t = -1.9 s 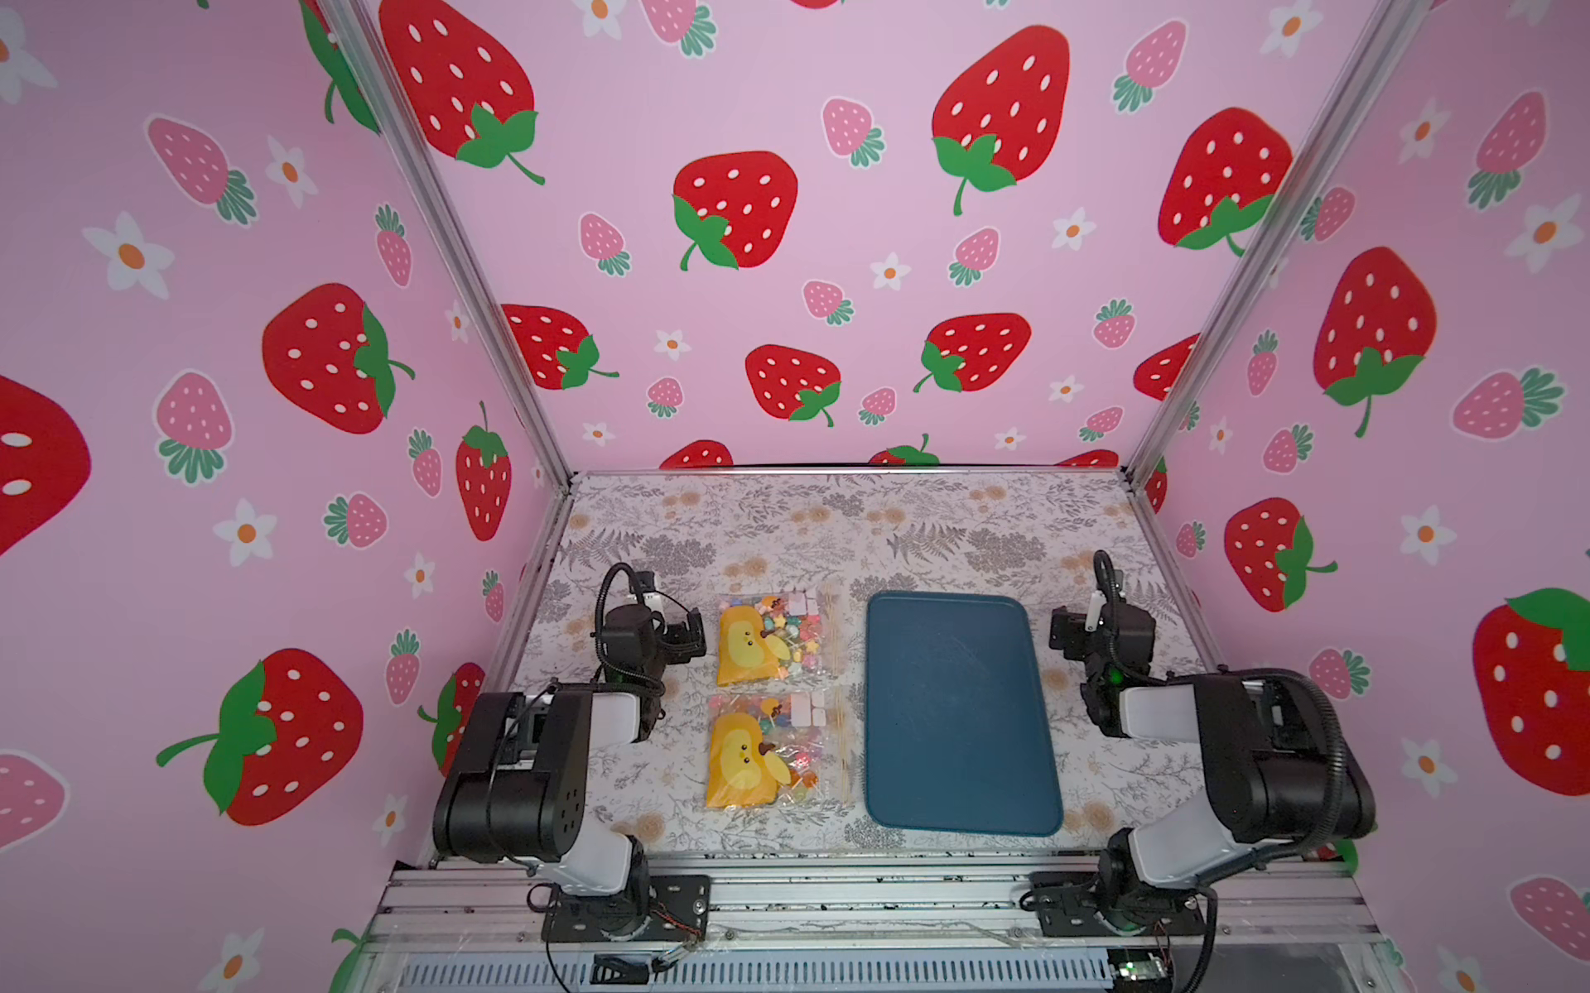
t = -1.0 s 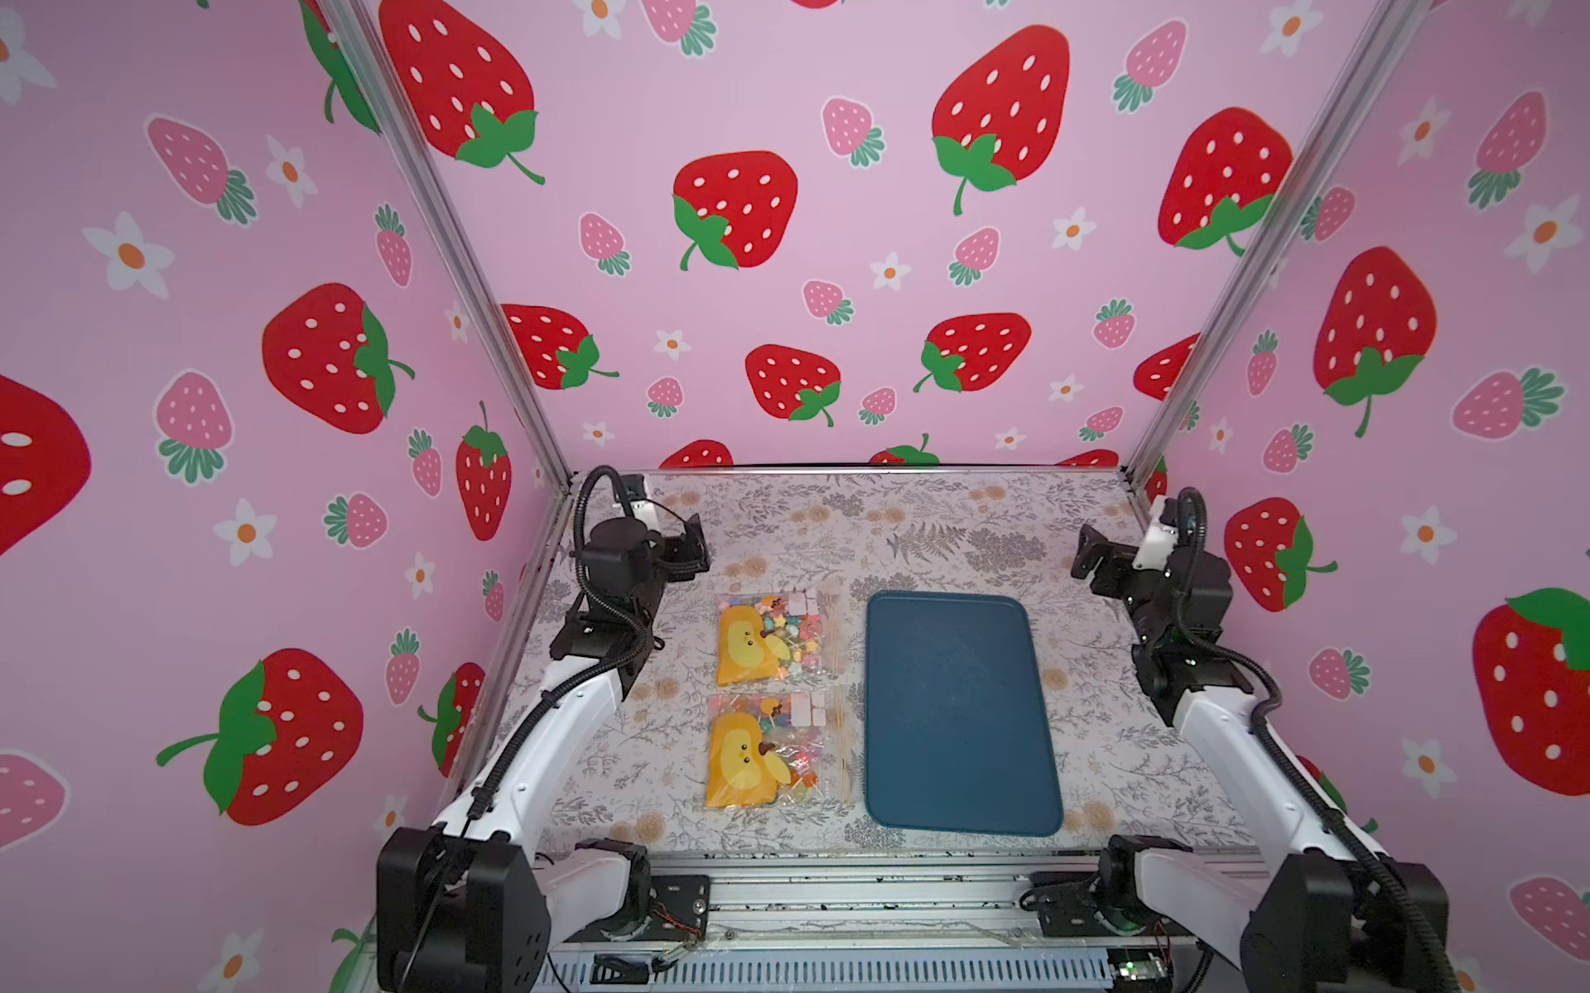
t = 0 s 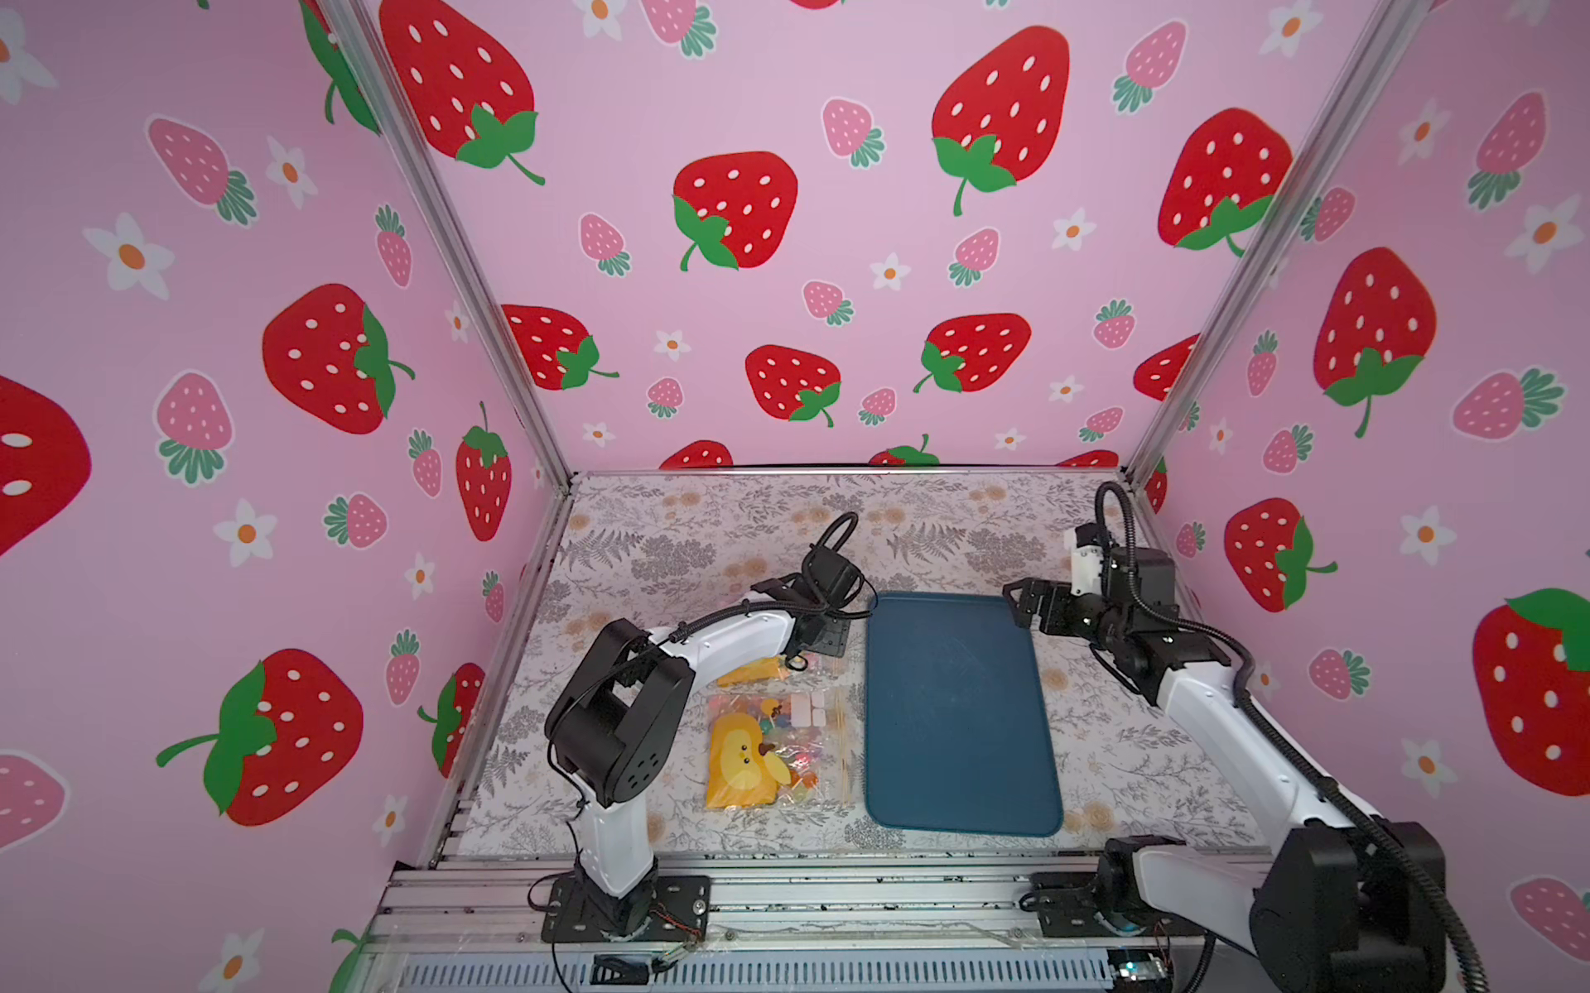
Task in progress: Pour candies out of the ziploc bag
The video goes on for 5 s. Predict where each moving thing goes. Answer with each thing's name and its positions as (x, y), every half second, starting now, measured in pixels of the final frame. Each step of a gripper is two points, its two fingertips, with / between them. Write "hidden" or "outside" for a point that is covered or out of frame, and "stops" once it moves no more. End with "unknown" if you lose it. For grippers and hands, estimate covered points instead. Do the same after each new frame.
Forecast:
yellow ziploc bag of candies: (775, 636) (775, 636) (775, 636) (775, 636) (775, 636) (776, 636) (791, 638) (804, 639) (815, 632) stops
robot's left gripper: (791, 624)/(834, 634) (803, 633)/(822, 637) (811, 637)/(812, 637) (797, 638)/(824, 642) (806, 646)/(813, 647) (811, 641)/(812, 641) (829, 611)/(856, 615) (834, 630)/(852, 635) (841, 630)/(842, 630) (837, 567)/(838, 567) (801, 581)/(802, 581)
robot's right gripper: (1004, 589)/(1058, 596) (1005, 595)/(1059, 602) (1006, 593)/(1061, 600) (1003, 595)/(1058, 601) (1003, 595)/(1058, 601) (1002, 595)/(1056, 601) (1015, 593)/(1073, 600) (1029, 590)/(1091, 598) (1029, 590)/(1091, 599) (991, 602)/(1046, 602) (934, 619)/(982, 599)

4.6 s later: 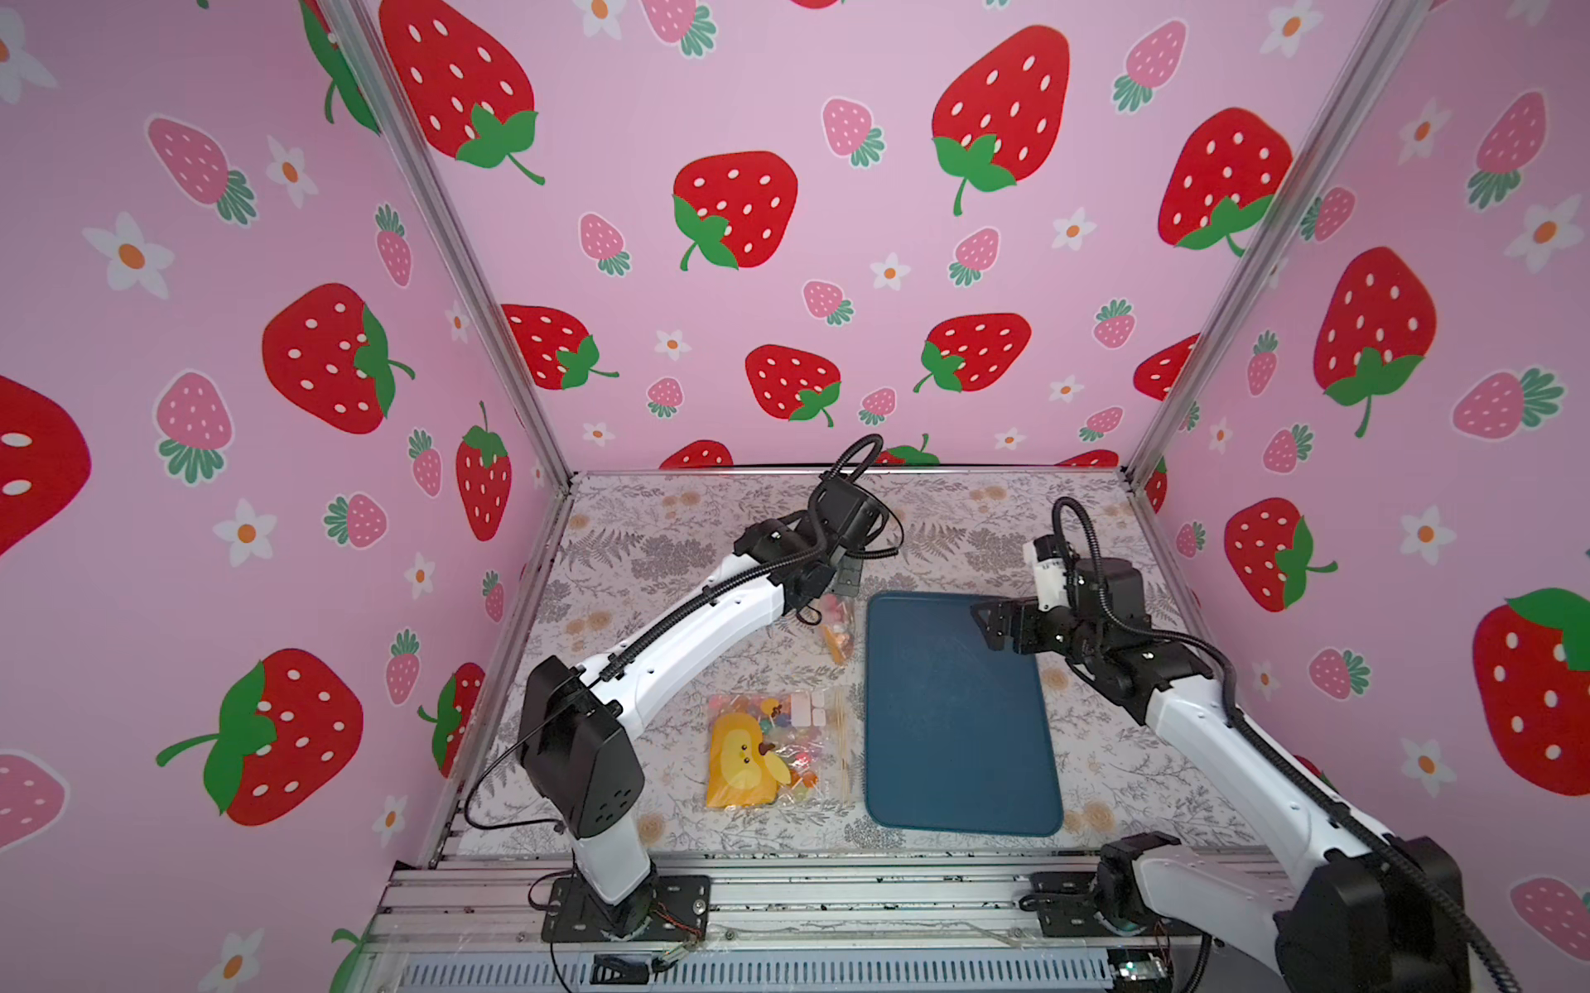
robot's left gripper: (829, 561)/(829, 561) (803, 580)/(803, 580) (840, 572)/(841, 572) (811, 567)/(843, 568) (758, 587)/(794, 590) (796, 602)/(827, 610) (790, 593)/(819, 600) stops
robot's right gripper: (972, 609)/(1025, 604) (928, 619)/(976, 598) (913, 620)/(959, 595) (892, 652)/(927, 610) (858, 629)/(881, 576) (839, 611)/(853, 570) (826, 605)/(835, 572) (813, 612)/(818, 593) (825, 609)/(825, 607) (825, 629)/(836, 589) (816, 618)/(823, 596)

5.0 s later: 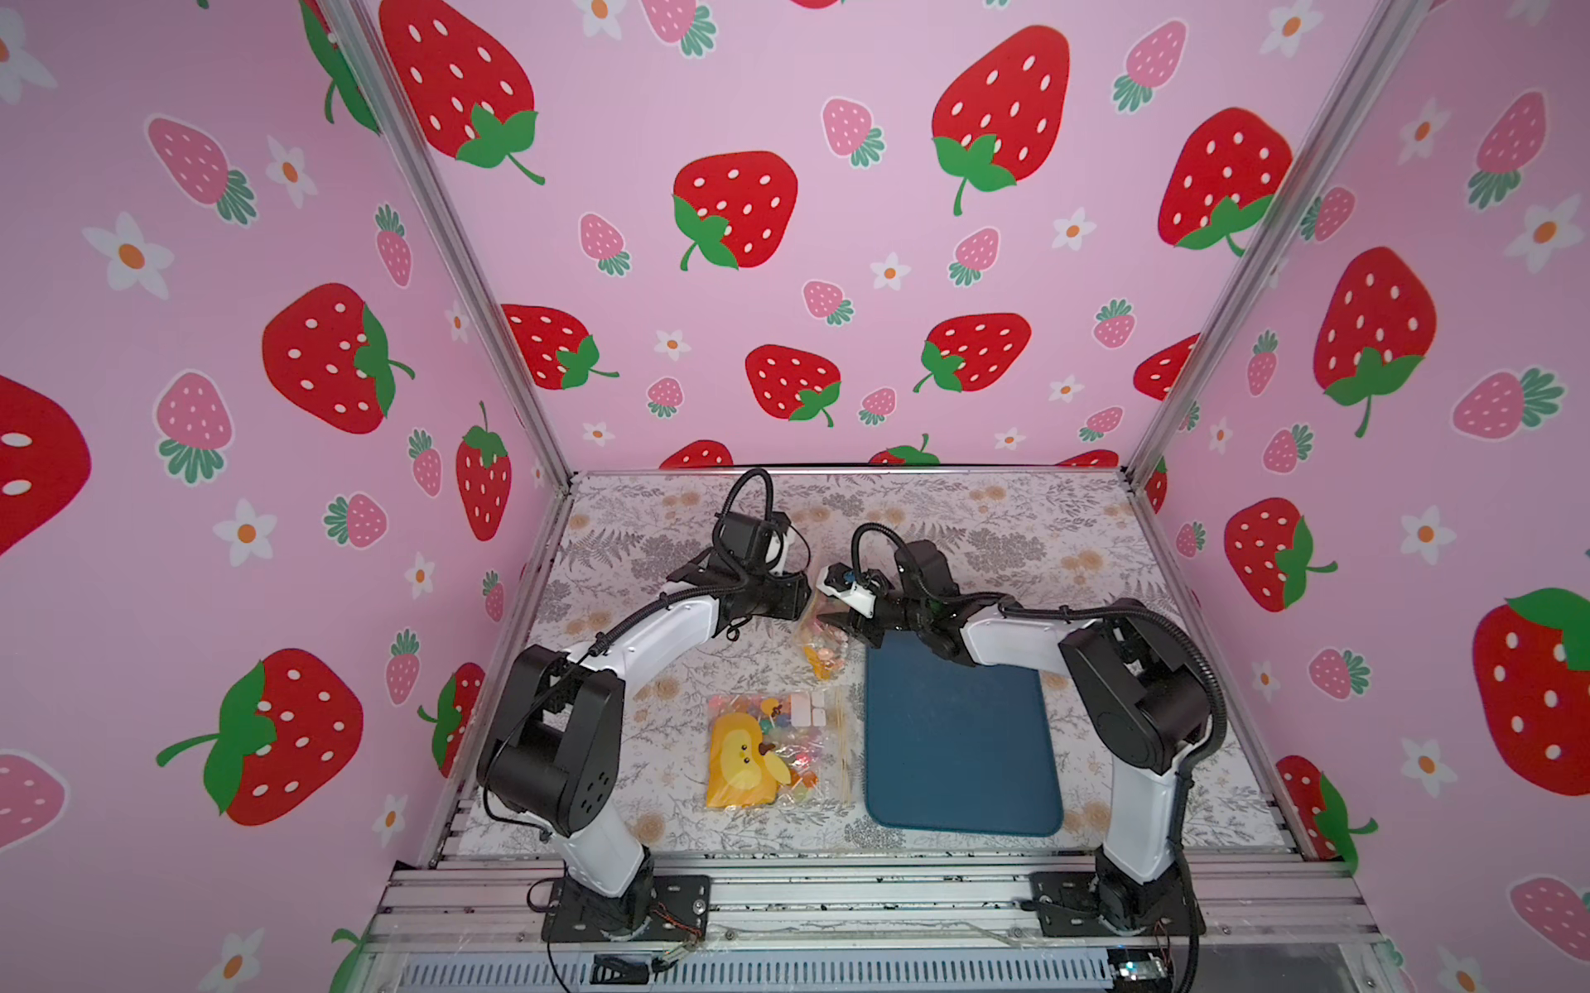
robot's left gripper: (783, 592)/(812, 596) (783, 593)/(812, 597) (786, 591)/(817, 598) (784, 598)/(814, 604) (778, 598)/(809, 603) (777, 597)/(808, 603) (782, 592)/(813, 600) (803, 628)/(833, 648) (821, 618)/(848, 639) (840, 620)/(841, 620) (819, 604)/(819, 604)
robot's right gripper: (816, 618)/(823, 596) (819, 605)/(819, 603) (845, 606)/(846, 605) (821, 620)/(830, 582) (810, 621)/(816, 591) (813, 605)/(813, 603) (840, 614)/(840, 613) (852, 611)/(853, 610) stops

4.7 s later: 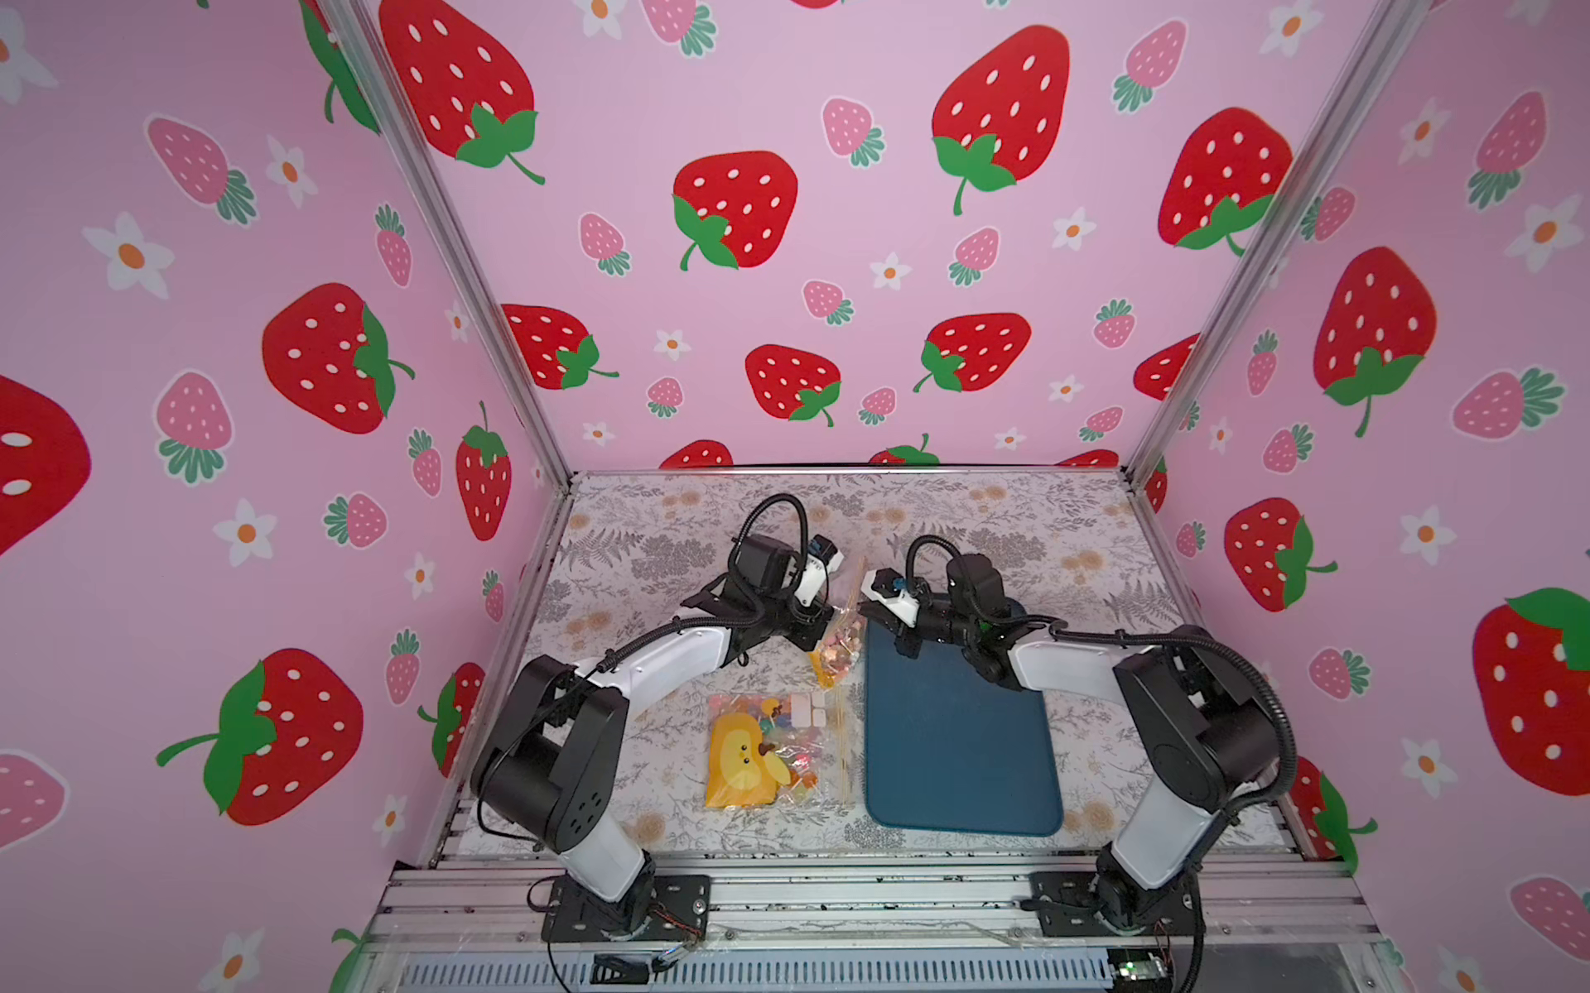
robot's left gripper: (834, 614)/(835, 615) (817, 603)/(818, 603) (805, 602)/(806, 603) (787, 561)/(817, 570) (755, 577)/(785, 577) (752, 590)/(782, 589) (755, 590)/(784, 589) (768, 599)/(797, 600) (768, 597)/(798, 597) stops
robot's right gripper: (856, 610)/(857, 608) (866, 610)/(866, 608) (869, 610)/(872, 605) (874, 571)/(897, 546) (854, 539)/(882, 522) (827, 577)/(863, 567) (843, 580)/(850, 578) (829, 597)/(864, 584) (829, 634)/(847, 604) (831, 615)/(832, 614) (841, 624)/(850, 603)

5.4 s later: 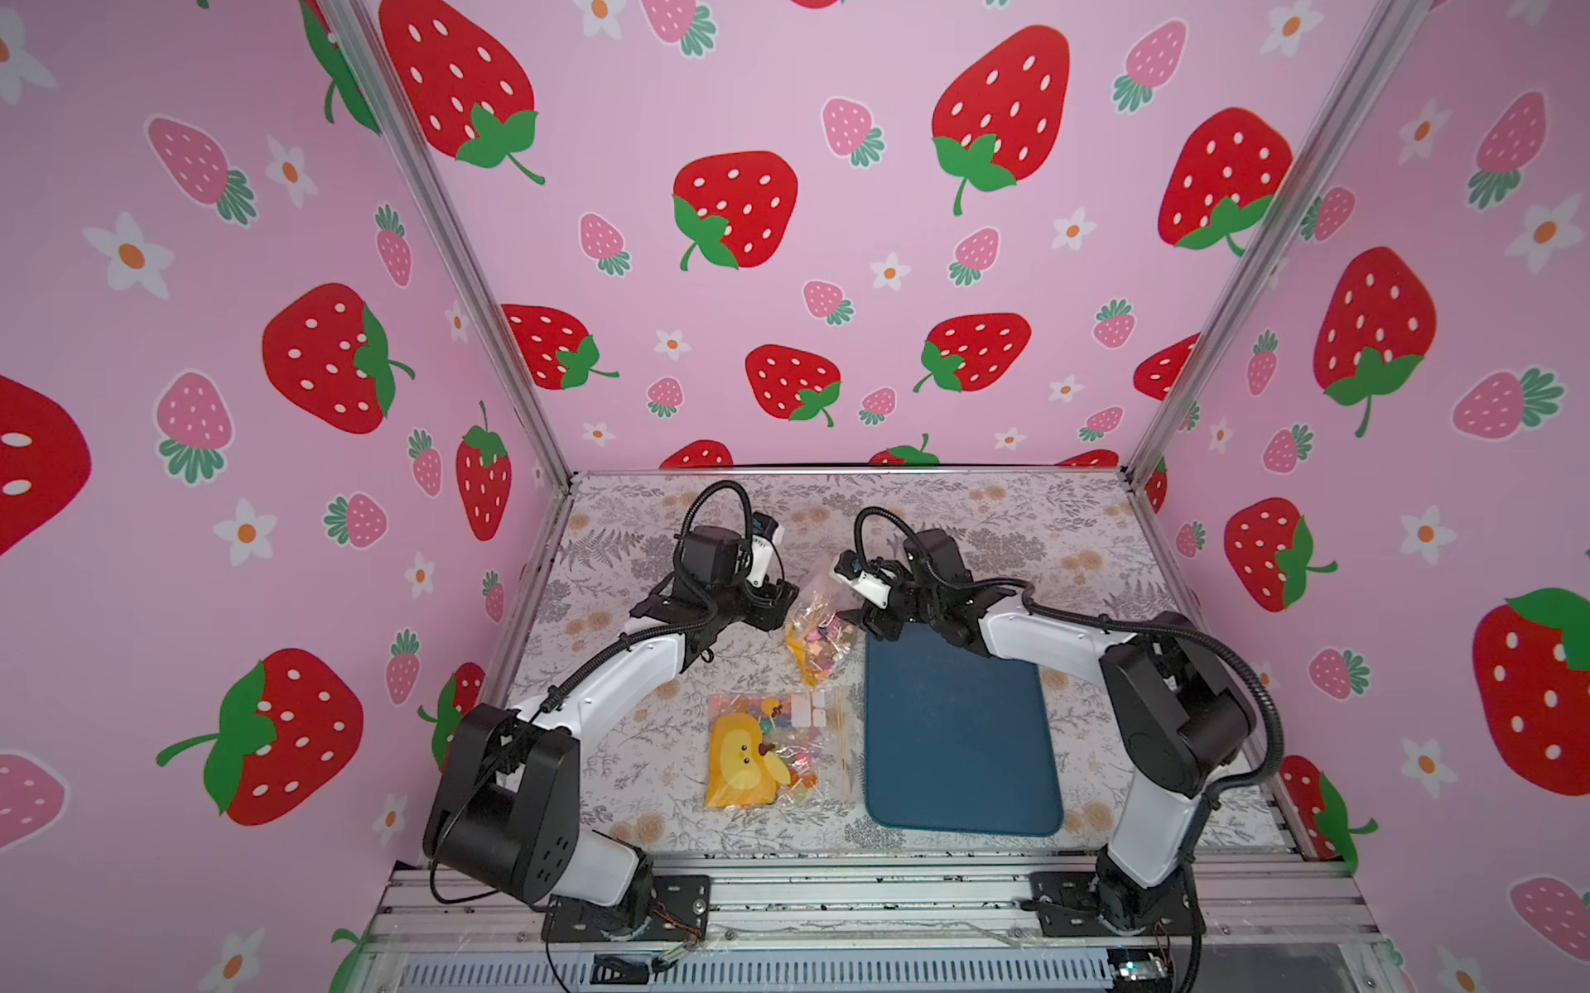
robot's left gripper: (767, 580)/(798, 593) (769, 582)/(800, 594) (791, 594)/(817, 611) (812, 607)/(834, 620) (818, 621)/(819, 621) (812, 597)/(813, 597) (817, 594)/(818, 594) (821, 590)/(822, 590) (822, 590)/(823, 590) (822, 591)/(823, 591) (788, 577)/(819, 584)
robot's right gripper: (836, 615)/(851, 581) (834, 607)/(835, 605) (851, 623)/(851, 621) (852, 619)/(853, 617) (856, 613)/(857, 611) (859, 609)/(866, 592) (865, 634)/(871, 600) (833, 664)/(832, 630) (828, 642)/(829, 613) (827, 625)/(827, 624) (836, 603)/(837, 601)

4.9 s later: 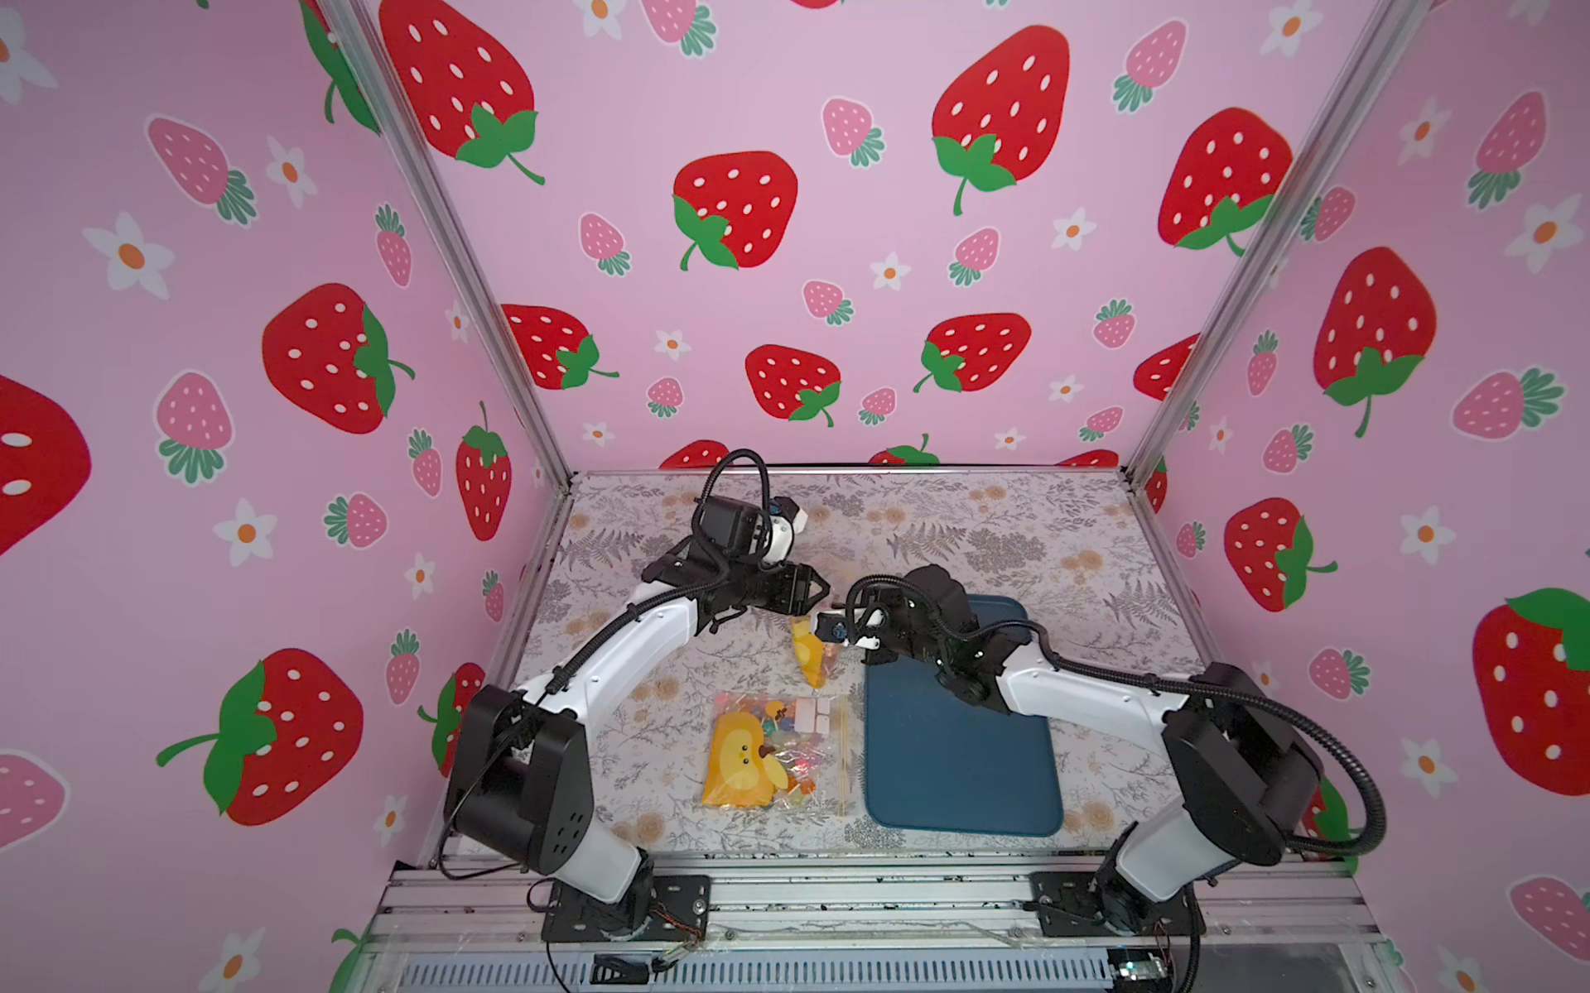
yellow ziploc bag of candies: (815, 638) (821, 634) (827, 615) (852, 601) (873, 617) (914, 634) (951, 619) (959, 614) stops
robot's left gripper: (802, 583)/(828, 589) (739, 579)/(777, 587) (750, 585)/(784, 596) (782, 625)/(813, 643) (809, 640)/(835, 659) (821, 644)/(844, 661) (865, 656)/(887, 677) (898, 632)/(924, 654) (927, 608)/(952, 629) stops
robot's right gripper: (833, 608)/(833, 606) (836, 588)/(837, 586) (832, 543)/(833, 541) (852, 549)/(853, 547) (885, 556)/(886, 555) (941, 582)/(943, 581) (985, 565)/(987, 564) stops

